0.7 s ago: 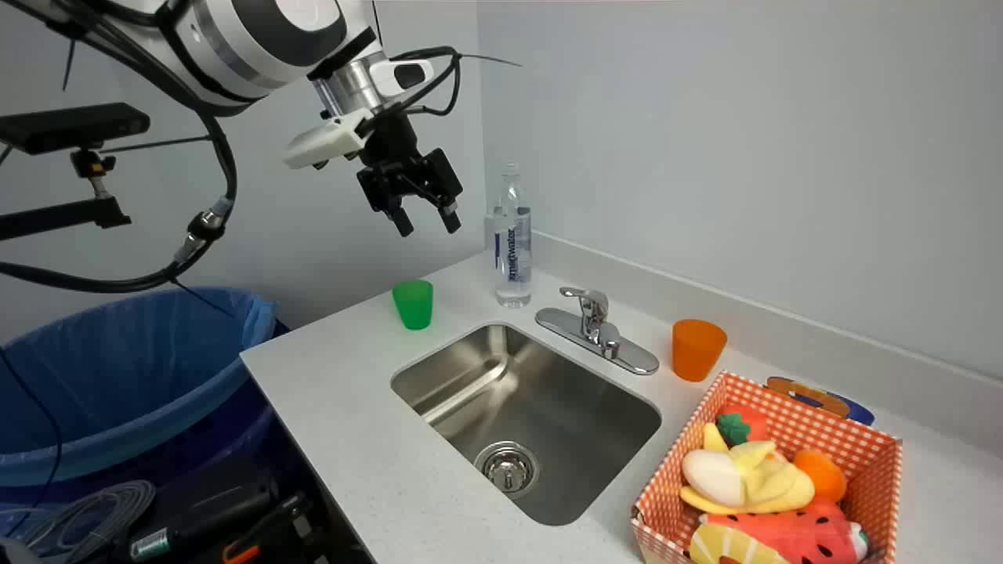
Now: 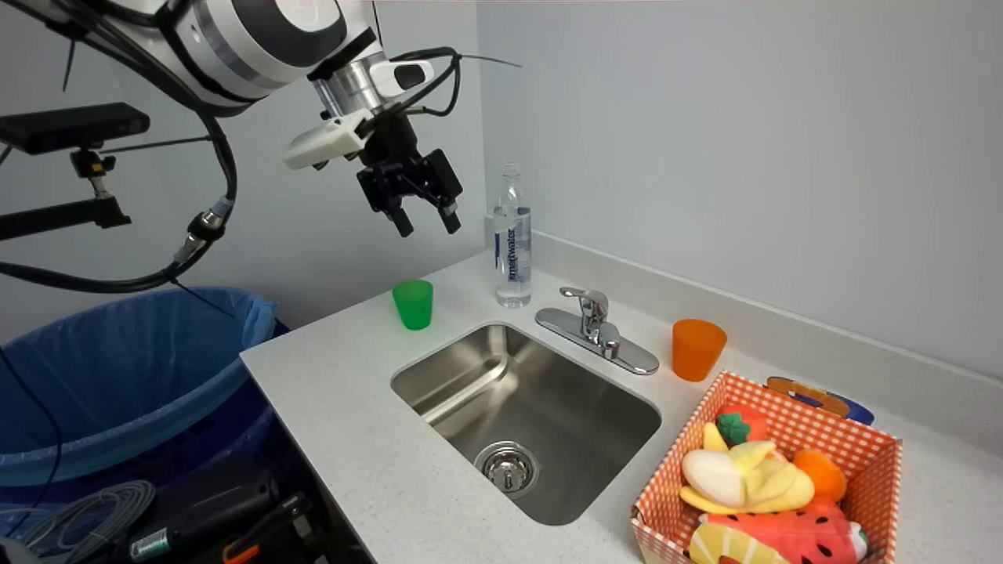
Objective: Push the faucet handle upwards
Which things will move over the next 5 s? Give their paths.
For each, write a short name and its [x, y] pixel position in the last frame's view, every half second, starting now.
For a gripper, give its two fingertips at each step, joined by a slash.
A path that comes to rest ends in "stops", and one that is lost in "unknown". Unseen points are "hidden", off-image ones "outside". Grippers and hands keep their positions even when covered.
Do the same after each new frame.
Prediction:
gripper: [454, 229]/[411, 233] [454, 229]/[411, 233] [455, 230]/[411, 234] [459, 239]/[416, 241] [477, 271]/[436, 266] [523, 287]/[483, 281] [534, 288]/[495, 281] [524, 304]/[485, 296] [544, 321]/[507, 310] [568, 310]/[532, 299] [574, 293]/[537, 284]

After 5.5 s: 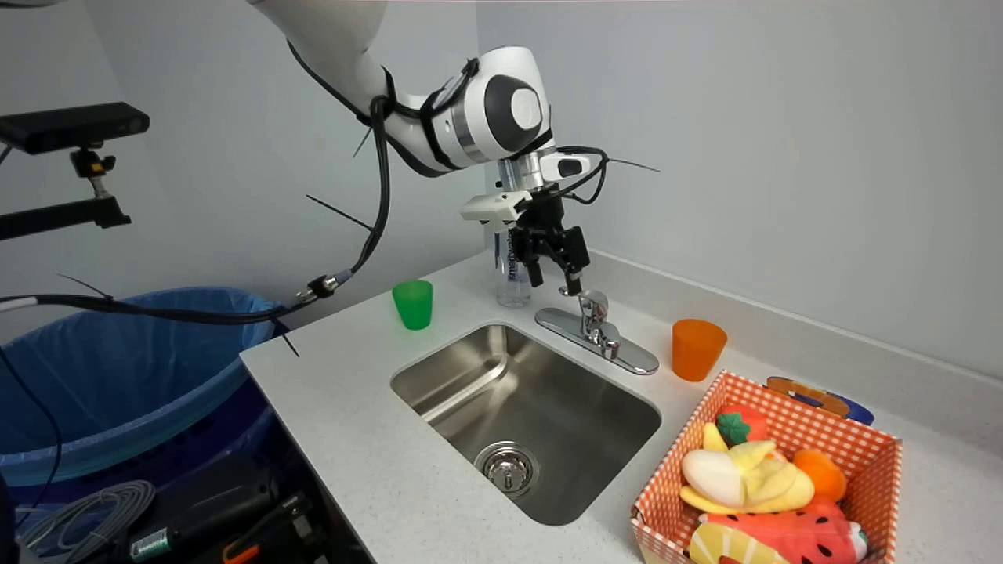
gripper: [575, 293]/[539, 286] [564, 291]/[534, 281] [562, 289]/[533, 277] [563, 289]/[534, 277] [563, 289]/[534, 277] [575, 298]/[546, 285] [582, 314]/[559, 299] [580, 297]/[568, 289] [587, 293]/[573, 285] [594, 281]/[574, 271] [606, 245]/[573, 229]

